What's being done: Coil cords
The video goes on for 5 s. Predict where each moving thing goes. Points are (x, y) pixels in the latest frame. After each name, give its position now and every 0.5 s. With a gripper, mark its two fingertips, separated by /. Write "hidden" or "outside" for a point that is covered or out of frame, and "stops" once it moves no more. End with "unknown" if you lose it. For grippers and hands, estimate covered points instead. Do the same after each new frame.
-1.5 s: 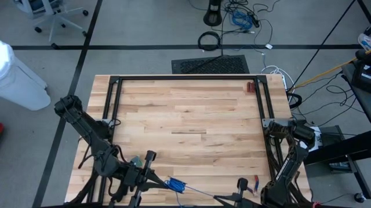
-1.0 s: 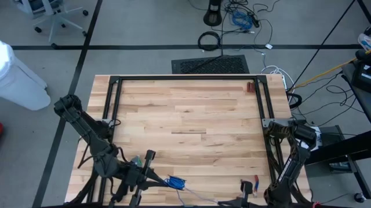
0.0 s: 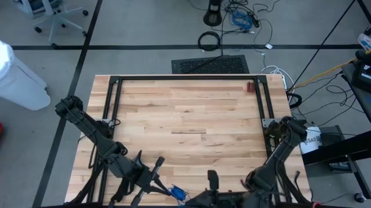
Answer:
spool of blue wire: (179, 193) (178, 194) (178, 195) (177, 195) (179, 191) (179, 192) (178, 193) (177, 195) (175, 199) (171, 204) (165, 205)
robot's left gripper: (170, 195)/(170, 195) (170, 196)/(170, 196) (171, 194)/(171, 194) (170, 196)/(170, 196) (171, 193)/(171, 193) (171, 193)/(171, 193) (171, 193)/(171, 193) (169, 197)/(169, 197) (167, 201)/(167, 201) (163, 206)/(163, 206) outside
robot's right gripper: (185, 204)/(185, 204) (182, 200)/(182, 200) (198, 206)/(198, 206) (194, 193)/(194, 193) (195, 203)/(195, 203) outside (192, 207)/(192, 207) (174, 191)/(174, 191) (169, 185)/(169, 185) (169, 187)/(168, 187) (172, 186)/(169, 181)

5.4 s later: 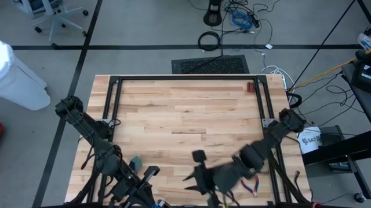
spool of blue wire: (161, 206) (167, 203) (172, 196) (173, 195) (173, 195) (173, 196) (172, 199) (173, 197) (175, 195) (177, 188) (181, 175)
robot's left gripper: outside (160, 207)/(160, 207) (166, 197)/(166, 197) (166, 197)/(166, 197) (166, 197)/(166, 197) (164, 199)/(164, 199) (164, 201)/(164, 201) (167, 198)/(167, 198) (168, 196)/(168, 196) (169, 193)/(169, 193) (174, 178)/(174, 178)
robot's right gripper: (185, 189)/(184, 182) (198, 207)/(198, 201) outside (174, 204)/(176, 199) (178, 201)/(178, 200) (188, 198)/(188, 198) outside outside outside (201, 196)/(202, 194) (185, 185)/(189, 178)

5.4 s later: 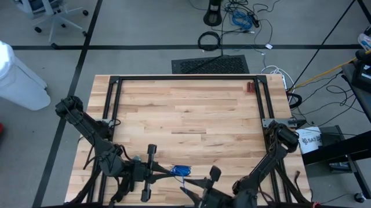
spool of blue wire: (181, 170) (180, 176) (178, 180) (177, 182) (176, 179) (175, 179) (175, 179) (175, 179) (175, 179) (172, 184) (170, 184)
robot's left gripper: (175, 175)/(175, 175) (174, 178)/(174, 178) (170, 187)/(170, 187) (169, 186)/(169, 186) (167, 184)/(167, 184) (168, 184)/(168, 184) (168, 184)/(168, 184) (168, 184)/(168, 184) (168, 184)/(168, 184) (164, 188)/(164, 188) (161, 187)/(161, 187)
robot's right gripper: (180, 186)/(183, 179) (183, 180)/(184, 180) (191, 182)/(191, 182) (195, 184)/(197, 180) (179, 197)/(181, 189) (166, 184)/(168, 176) (160, 180)/(162, 173) (164, 183)/(166, 175) (161, 176)/(162, 170) (175, 181)/(175, 181) (195, 196)/(195, 196)

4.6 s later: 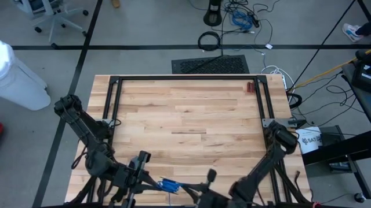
spool of blue wire: (169, 185) (170, 183) (171, 182) (171, 186) (170, 192) (170, 193) (170, 194) stops
robot's left gripper: (161, 190)/(161, 190) (161, 187)/(161, 187) (163, 186)/(163, 186) (163, 189)/(163, 189) (162, 196)/(162, 196) (164, 194)/(164, 194) (163, 197)/(163, 197) stops
robot's right gripper: (180, 184)/(180, 184) (198, 197)/(198, 197) (210, 200)/(210, 200) (209, 206)/(209, 206) (199, 207)/(199, 207) (178, 198)/(178, 198) (178, 201)/(178, 201) (171, 189)/(171, 189) (168, 182)/(168, 182) (169, 181)/(169, 181) (170, 186)/(170, 186)

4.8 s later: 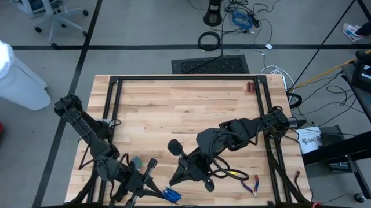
spool of blue wire: (172, 195) (172, 197) (172, 198) (168, 201) (164, 203) (163, 204) (165, 203) stops
robot's left gripper: (164, 198)/(164, 198) (164, 199)/(164, 199) (164, 200)/(164, 200) (160, 205)/(160, 205) outside outside (158, 207)/(158, 207) stops
robot's right gripper: (170, 184)/(170, 184) (166, 188)/(166, 188) (164, 187)/(163, 186) (170, 185)/(164, 181) (173, 164)/(167, 160) (193, 140)/(188, 134) (187, 172)/(184, 166) (175, 178)/(174, 173) (175, 179)/(175, 174) (172, 175)/(172, 173) (169, 171)/(169, 171)

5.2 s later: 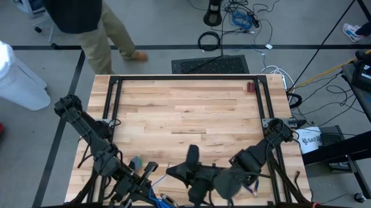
spool of blue wire: (166, 203) (165, 202) (168, 197) (170, 191) (173, 186) (176, 182) (179, 173) (182, 168) stops
robot's left gripper: (159, 206)/(159, 206) (157, 207)/(157, 207) (155, 207)/(155, 207) (159, 200)/(159, 200) (166, 190)/(166, 190) (170, 185)/(170, 185) (172, 177)/(172, 177) (176, 172)/(176, 172) stops
robot's right gripper: (167, 170)/(167, 170) (167, 177)/(167, 177) (168, 185)/(168, 185) (183, 197)/(183, 197) (188, 195)/(188, 195) (190, 190)/(190, 190) (191, 180)/(191, 180) (194, 174)/(194, 174) (199, 171)/(199, 171) (192, 170)/(192, 170) (195, 175)/(195, 174)

